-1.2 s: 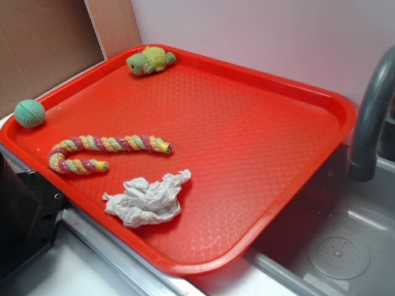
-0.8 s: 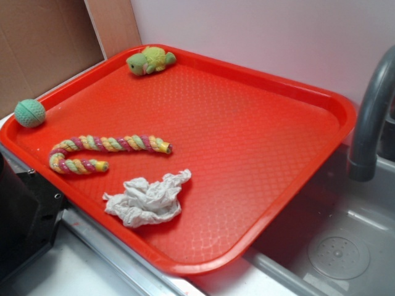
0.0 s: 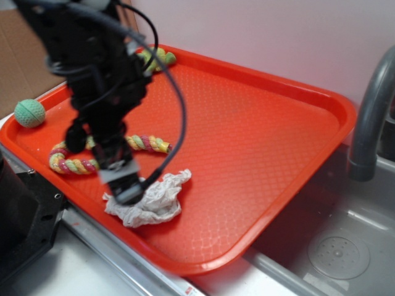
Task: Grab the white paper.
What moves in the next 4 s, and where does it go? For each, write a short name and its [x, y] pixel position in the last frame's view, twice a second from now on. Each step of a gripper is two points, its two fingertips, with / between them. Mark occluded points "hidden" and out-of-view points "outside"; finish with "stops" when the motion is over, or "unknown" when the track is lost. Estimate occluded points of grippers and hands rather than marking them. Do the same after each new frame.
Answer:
crumpled white paper: [147, 200] [147, 200] [153, 194] [160, 186] [165, 181] [177, 177] [192, 169] [146, 126] [88, 60]
black robot gripper: [132, 200]/[131, 155] [142, 210]/[139, 169] [142, 209]/[140, 173] [140, 207]/[141, 173] [139, 205]/[141, 174] [153, 205]/[154, 179] [169, 196]/[168, 179] [127, 150]/[126, 137] [77, 77]/[76, 64]

